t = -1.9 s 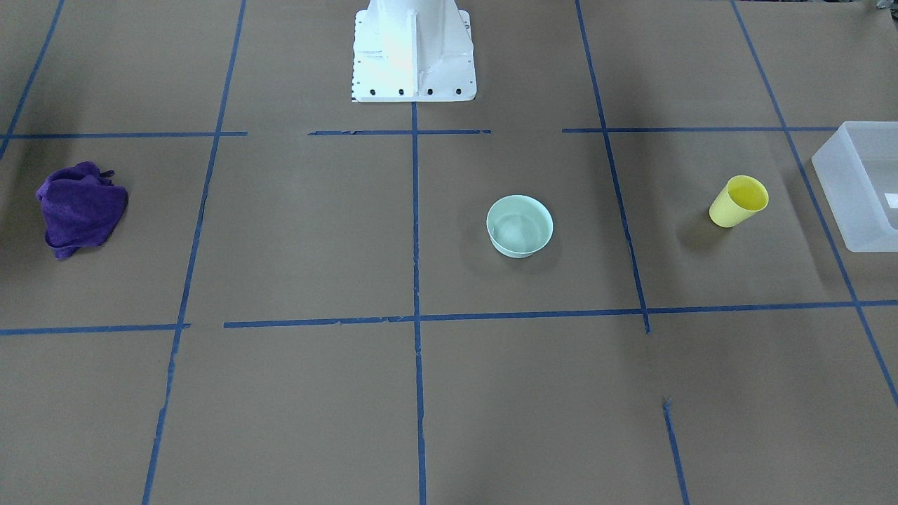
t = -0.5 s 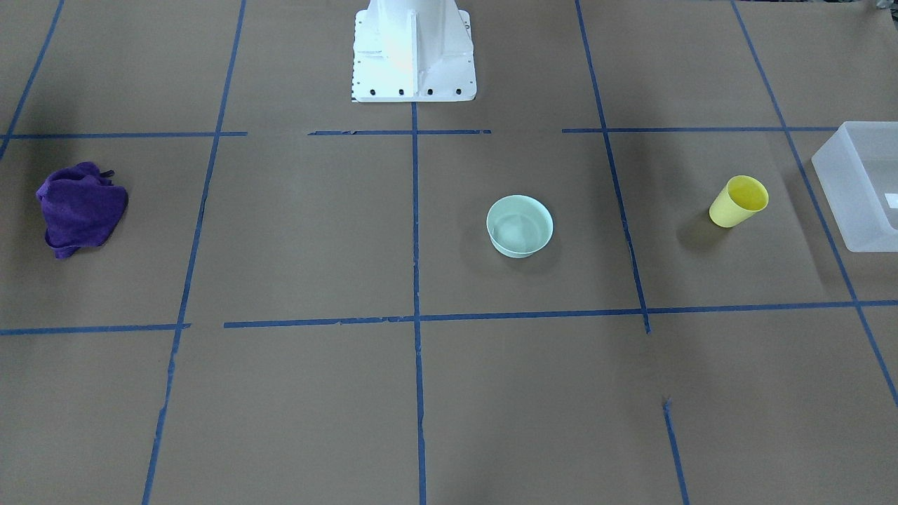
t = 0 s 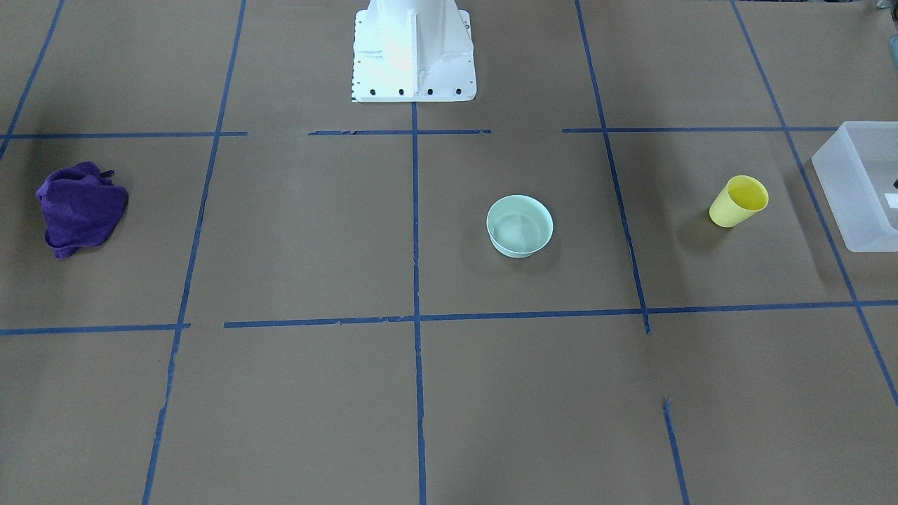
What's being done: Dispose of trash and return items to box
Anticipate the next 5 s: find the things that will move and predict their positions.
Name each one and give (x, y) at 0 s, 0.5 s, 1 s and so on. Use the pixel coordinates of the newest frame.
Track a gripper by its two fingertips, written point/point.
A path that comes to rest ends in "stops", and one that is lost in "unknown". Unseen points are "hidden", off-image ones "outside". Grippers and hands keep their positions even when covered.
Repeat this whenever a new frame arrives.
yellow cup: (738, 201) (738, 201) (738, 201) (737, 201) (745, 199) (808, 190) (871, 181) hidden (895, 184) (887, 177) (880, 170)
robot's left gripper: outside/(895, 191) (850, 226)/(797, 208) (805, 203)/(771, 194) (772, 200)/(744, 193) (756, 199)/(749, 198) (773, 188)/(771, 187) (879, 181)/(877, 181) outside outside outside outside/(897, 164)

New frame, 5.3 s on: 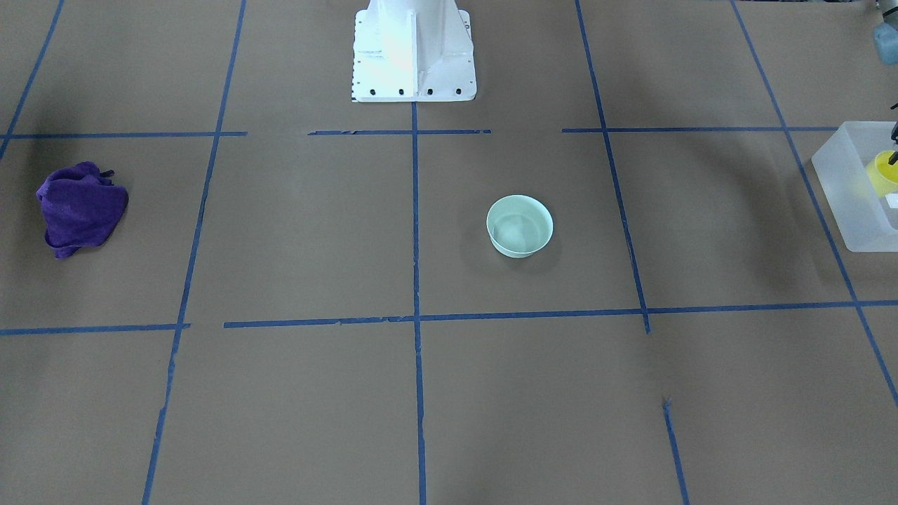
purple cloth: (81, 209) (81, 209) (81, 209) (81, 209) (68, 208) (51, 206) hidden hidden hidden hidden hidden
robot's left gripper: outside/(891, 165) outside outside outside outside outside outside outside outside/(877, 179) (801, 206)/(747, 187) (656, 198)/(609, 189)
robot's right gripper: outside outside (73, 216)/(15, 238) (84, 194)/(49, 209) (75, 202)/(70, 204) (16, 196)/(13, 197) outside outside outside outside outside

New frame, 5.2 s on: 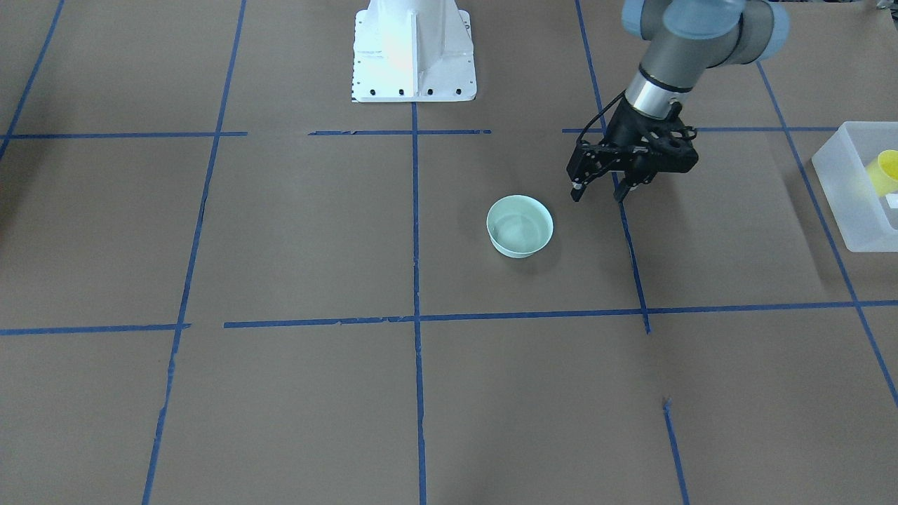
pale green bowl: (519, 226) (519, 226) (530, 217) (541, 208) hidden hidden hidden hidden hidden hidden hidden
robot's left gripper: (612, 201)/(570, 200) (570, 217)/(536, 222) (548, 220)/(546, 220) (575, 204)/(574, 204) (740, 210)/(739, 210) outside outside outside outside outside outside

